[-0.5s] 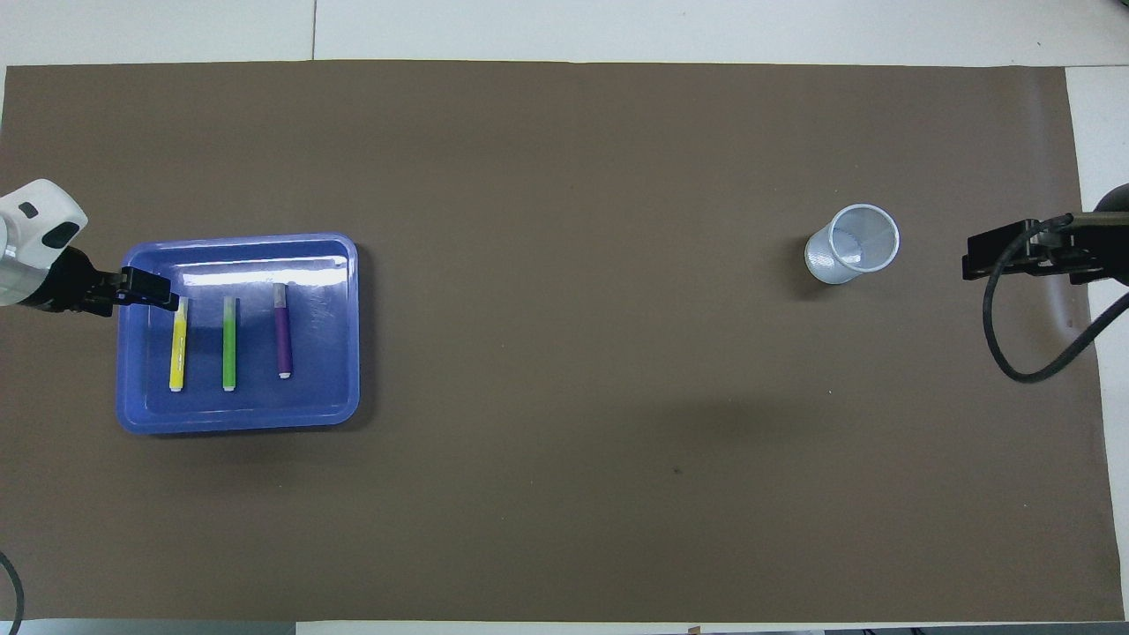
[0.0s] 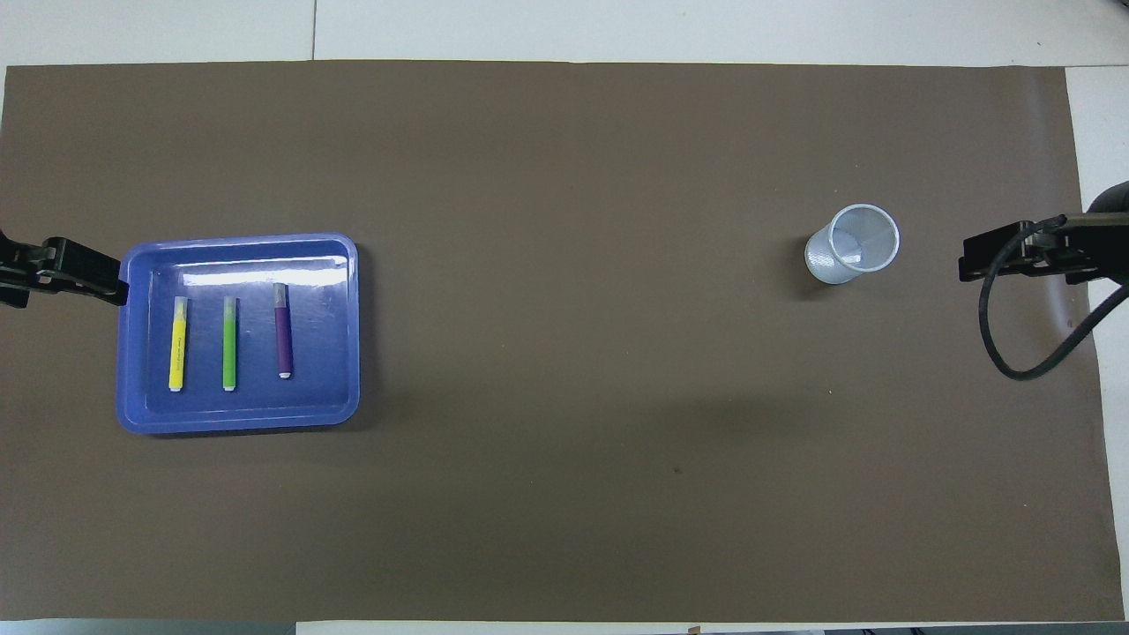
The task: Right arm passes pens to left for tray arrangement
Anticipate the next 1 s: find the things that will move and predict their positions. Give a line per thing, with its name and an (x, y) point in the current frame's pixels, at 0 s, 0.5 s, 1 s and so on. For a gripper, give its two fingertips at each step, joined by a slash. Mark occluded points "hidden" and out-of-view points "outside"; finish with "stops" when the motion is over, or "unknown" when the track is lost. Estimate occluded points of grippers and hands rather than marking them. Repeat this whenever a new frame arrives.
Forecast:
robot's left gripper: (113, 294)/(18, 297) (102, 308)/outside (119, 275)/(15, 275)

